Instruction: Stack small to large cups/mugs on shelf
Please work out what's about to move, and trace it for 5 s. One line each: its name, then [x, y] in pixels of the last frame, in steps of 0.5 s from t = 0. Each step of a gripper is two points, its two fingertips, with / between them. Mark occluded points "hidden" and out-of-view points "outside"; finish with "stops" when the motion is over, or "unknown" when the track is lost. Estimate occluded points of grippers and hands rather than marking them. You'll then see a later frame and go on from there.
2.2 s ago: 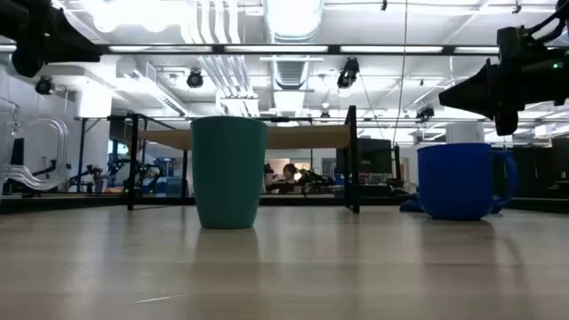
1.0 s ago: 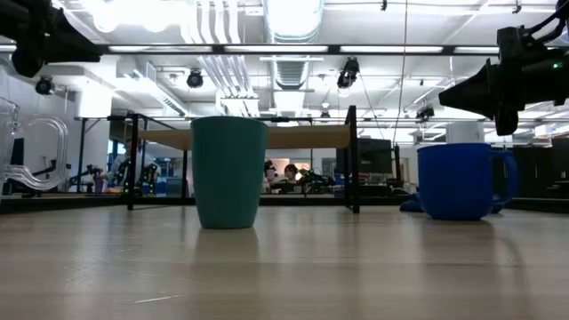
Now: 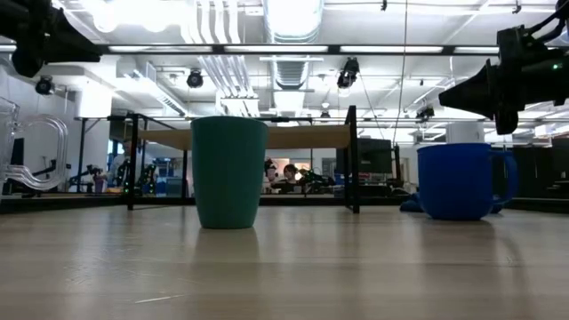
robot's left gripper: [103, 61]/[105, 57] [103, 61]/[105, 57] [108, 48]/[110, 44] [110, 35]/[112, 30] [111, 33]/[113, 28] [111, 33]/[113, 27] [111, 34]/[112, 29] [111, 34]/[112, 29] [111, 34]/[112, 29] [111, 32]/[113, 27] [139, 32]/[139, 25]
robot's right gripper: [439, 99]/[440, 102] [438, 95]/[439, 98] [438, 90]/[439, 95] [440, 71]/[439, 77] [439, 75]/[438, 81] [439, 76]/[438, 82] [439, 68]/[438, 76] [440, 60]/[438, 85] [440, 62]/[437, 86] [441, 58]/[438, 84] outside/[446, 2]

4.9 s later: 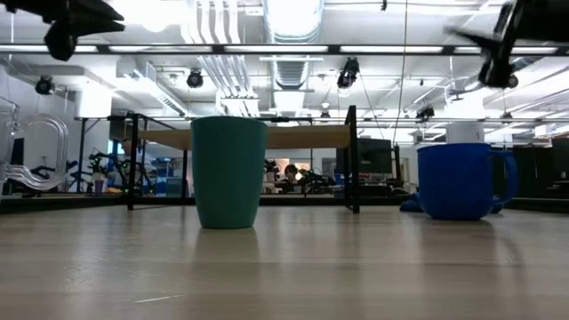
clear glass mug: [5, 160] [5, 160] [5, 160] [5, 160] [5, 160] [5, 160] [5, 160] [6, 160] [8, 158] [19, 133] [80, 96]
robot's left gripper: [131, 33]/[132, 26] [115, 31]/[112, 22] [70, 47]/[62, 34] outside outside outside outside outside outside outside [107, 82]/[107, 82]
robot's right gripper: outside/[444, 26] outside outside/[403, 7] outside/[385, 20] outside/[382, 16] stops

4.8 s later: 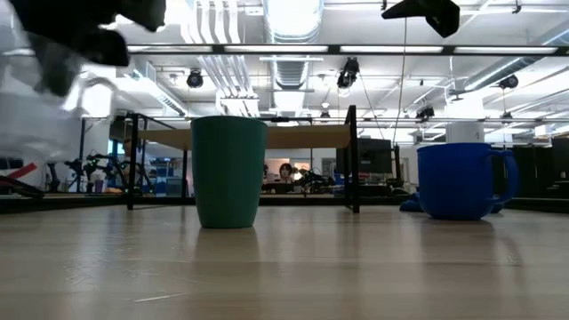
clear glass mug: [37, 103] [145, 84] [165, 94] [186, 103] [195, 108] [196, 110] stops
robot's left gripper: [51, 93]/[51, 93] [148, 79]/[148, 79] [174, 78]/[174, 78] [181, 92]/[181, 92] [182, 108]/[182, 108] [191, 107]/[193, 107] [195, 99]/[198, 98] [212, 66]/[215, 65] stops
robot's right gripper: outside/[382, 16] outside/[382, 17] outside/[382, 17] outside/[382, 17] outside/[382, 17] outside/[382, 17] outside/[383, 19] [422, 59]/[437, 76] [459, 118]/[480, 125] [475, 142]/[498, 145] [499, 128]/[523, 135]

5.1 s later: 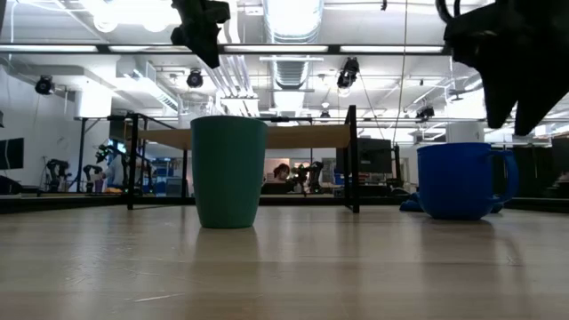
blue mug: [461, 180] [461, 180] [461, 180] [461, 180] [461, 180] [461, 180] [461, 180] [462, 180] [451, 165] [404, 97] [356, 57]
robot's right gripper: [494, 131]/[518, 137] [525, 165]/[554, 167] [507, 167]/[535, 170] [503, 164]/[531, 168] [494, 165]/[520, 168] [498, 171]/[524, 174] [493, 178]/[514, 181] [499, 182]/[505, 183] [491, 168]/[496, 169] [453, 91]/[457, 93] [387, 47]/[390, 49]

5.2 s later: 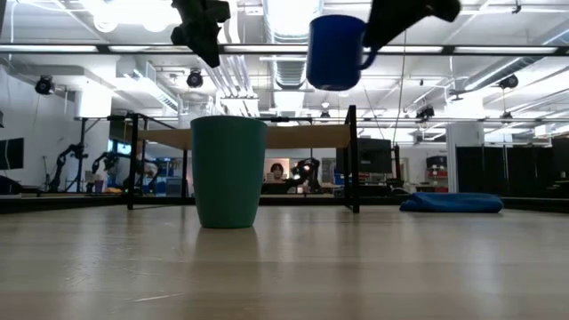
blue mug: [338, 52] [304, 47] [288, 50] [271, 65] [252, 82] [242, 94] [246, 98] [249, 102] stops
robot's right gripper: [367, 48]/[370, 49] [318, 43]/[321, 45] [305, 49]/[308, 51] [281, 68]/[284, 70] [262, 87]/[265, 89] [262, 95]/[265, 96] [268, 98]/[271, 99] [271, 108]/[274, 109] [267, 105]/[273, 107] [264, 90]/[270, 92] [284, 60]/[289, 63]

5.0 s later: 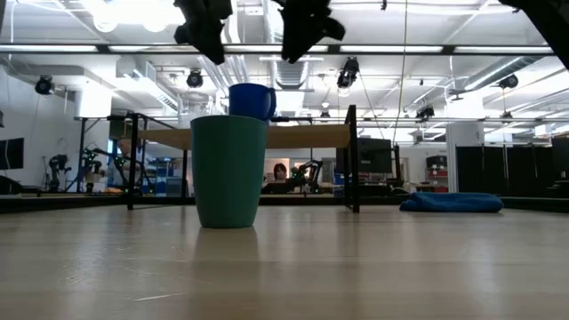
teal green cup: [229, 171] [229, 171] [229, 171] [229, 171] [229, 171] [229, 171] [229, 171] [229, 171] [232, 169] [233, 156] [225, 140]
robot's right gripper: [284, 60]/[289, 63] [295, 36]/[300, 42] [270, 34]/[278, 41] [268, 82]/[278, 88] [277, 105]/[290, 112] [266, 103]/[283, 114] [261, 116]/[278, 126] [256, 116]/[273, 126] [254, 134]/[270, 143] [265, 151]/[271, 155] [267, 108]/[267, 108]

